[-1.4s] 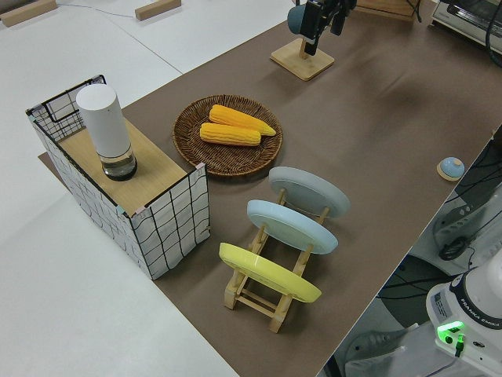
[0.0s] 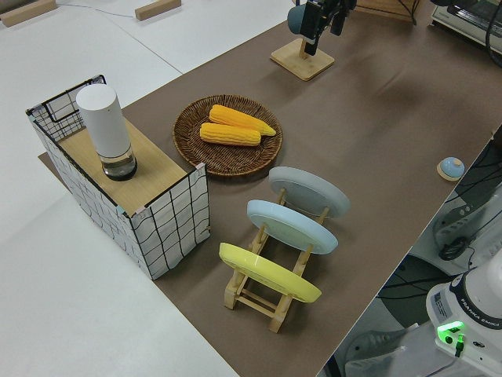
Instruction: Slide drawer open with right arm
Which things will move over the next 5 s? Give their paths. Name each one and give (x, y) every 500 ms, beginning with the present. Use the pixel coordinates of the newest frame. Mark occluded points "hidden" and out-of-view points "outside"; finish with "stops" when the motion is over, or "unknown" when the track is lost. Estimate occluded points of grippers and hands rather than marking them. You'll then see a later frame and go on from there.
wooden drawer: (387, 6) (387, 6) (387, 6) (388, 6) (388, 6) (389, 6) (389, 6) (392, 6) (396, 6) (400, 6) (402, 6)

